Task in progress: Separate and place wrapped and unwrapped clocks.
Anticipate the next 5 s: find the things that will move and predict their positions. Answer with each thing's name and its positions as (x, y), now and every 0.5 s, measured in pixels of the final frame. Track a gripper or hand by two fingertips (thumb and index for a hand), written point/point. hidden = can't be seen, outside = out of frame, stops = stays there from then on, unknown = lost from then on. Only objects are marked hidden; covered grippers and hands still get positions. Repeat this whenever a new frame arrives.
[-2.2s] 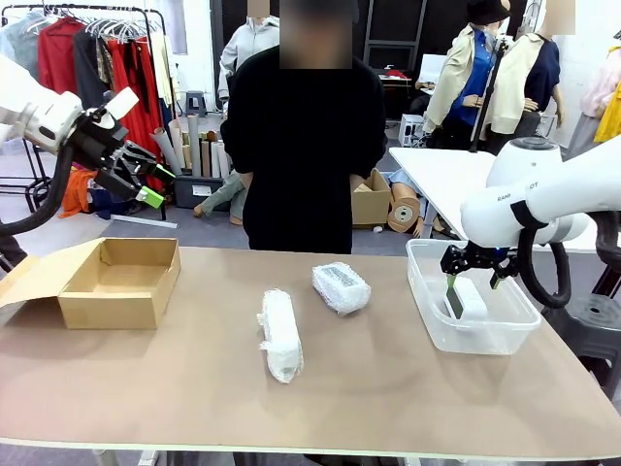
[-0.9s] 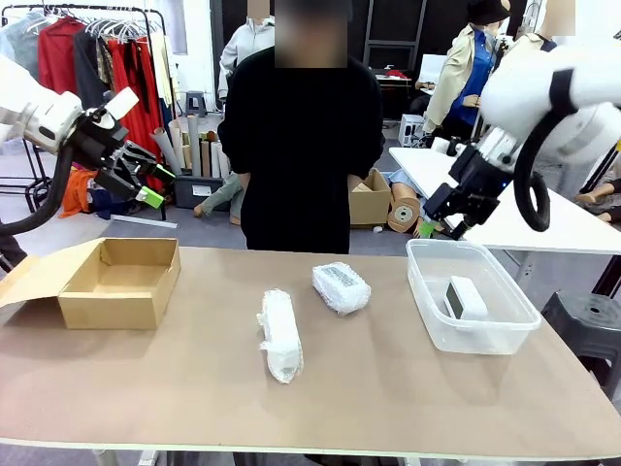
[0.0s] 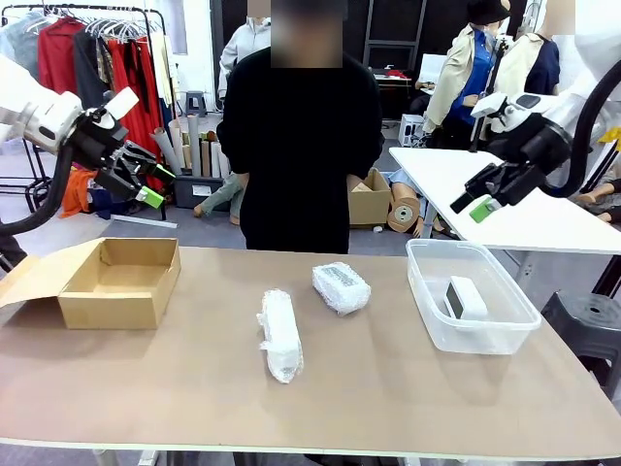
hand on the left: outside outside outside outside outside outside (266, 252)/(261, 255) (250, 249)/(244, 250) (234, 239)/(228, 239) (220, 216)/(213, 217) (263, 212)/(255, 221)
robot's right gripper: (455, 208)/(471, 215) (454, 212)/(471, 219) (431, 217)/(446, 230) (414, 200)/(425, 215) (427, 169)/(435, 184) (434, 170)/(447, 184) stops

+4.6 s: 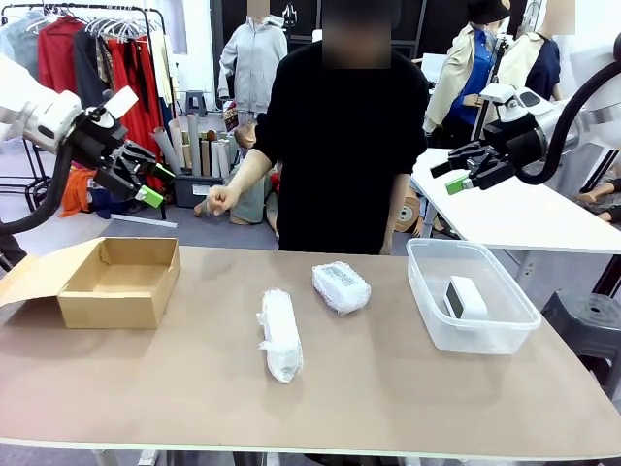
hand on the left: (218, 208)/(210, 210) (275, 213)/(266, 224) (292, 247)/(282, 272) (293, 247)/(284, 270) (291, 246)/(283, 270) (289, 244)/(281, 268) (290, 242)/(282, 265) stops
robot's left gripper: (160, 201)/(172, 179) (160, 201)/(172, 179) (160, 201)/(172, 179) (160, 201)/(172, 179) (160, 201)/(172, 179) (167, 199)/(178, 180) (221, 215)/(218, 199) (230, 261)/(232, 237) (231, 260)/(233, 237) (249, 260)/(237, 238) (274, 269)/(245, 249)

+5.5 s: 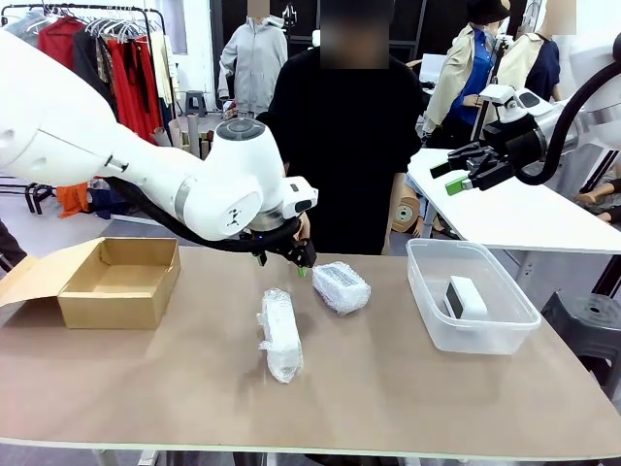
long bubble-wrapped clock: (281, 335) (281, 335) (281, 335) (281, 335) (281, 335) (281, 335) (281, 335) (279, 335) (283, 327) (287, 294) (293, 230)
robot's left gripper: (301, 271)/(265, 260) (305, 272)/(269, 261) (293, 272)/(254, 269) (304, 280)/(262, 283) (305, 297)/(264, 298) (306, 310)/(265, 311) (305, 325)/(263, 325) (291, 329)/(265, 328) (296, 320)/(273, 319) (302, 286)/(278, 282) (310, 219)/(285, 213)

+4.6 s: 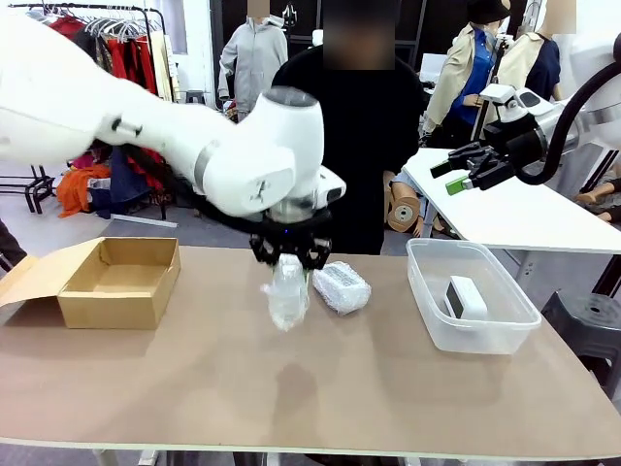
long bubble-wrapped clock: (288, 286) (294, 216) (304, 199) (308, 193) (308, 193) (308, 193) (304, 194) (283, 193) (233, 185) (171, 192) (150, 207)
robot's left gripper: (304, 273)/(280, 269) (311, 209)/(286, 203) (325, 184)/(299, 176) (325, 186)/(299, 178) (325, 186)/(299, 178) (325, 186)/(299, 178) (325, 187)/(299, 179) (307, 189)/(281, 179) (256, 178)/(230, 170) (189, 182)/(161, 175) (164, 200)/(135, 196)

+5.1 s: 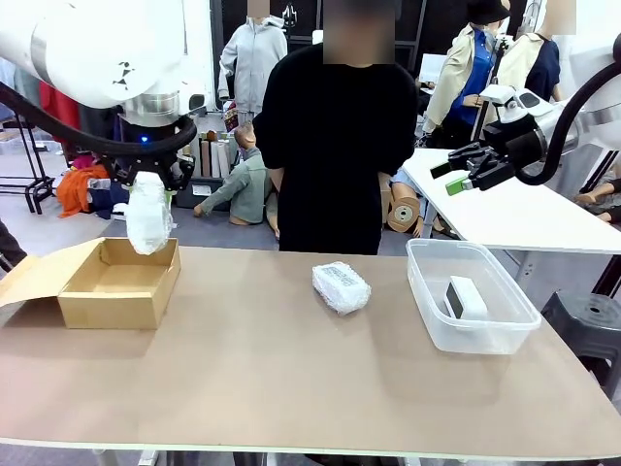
long bubble-wrapped clock: (148, 211) (135, 214) (113, 218) (98, 223) (104, 241) (113, 248) (112, 251) (109, 258) (105, 271) (105, 280) (106, 279)
robot's left gripper: (165, 200)/(136, 196) (161, 205)/(133, 200) (130, 212)/(102, 207) (115, 217)/(89, 213) (119, 234)/(95, 232) (126, 243)/(104, 241) (128, 243)/(105, 242) (122, 252)/(100, 250) (119, 268)/(97, 265) (118, 280)/(97, 277) (120, 279)/(97, 275)

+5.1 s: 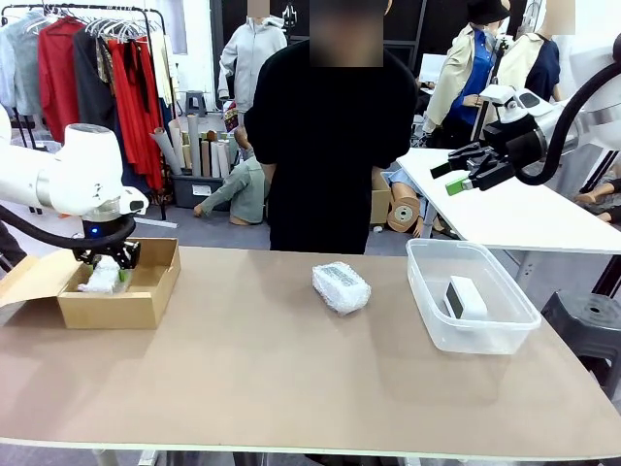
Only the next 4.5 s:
robot's left gripper: (122, 278)/(96, 274) (132, 271)/(94, 265) (138, 258)/(100, 252) (138, 260)/(100, 254) (138, 260)/(100, 254) (153, 262)/(116, 256) (180, 245)/(155, 241) (167, 232)/(167, 220) (166, 213)/(177, 195) (169, 213)/(180, 195)

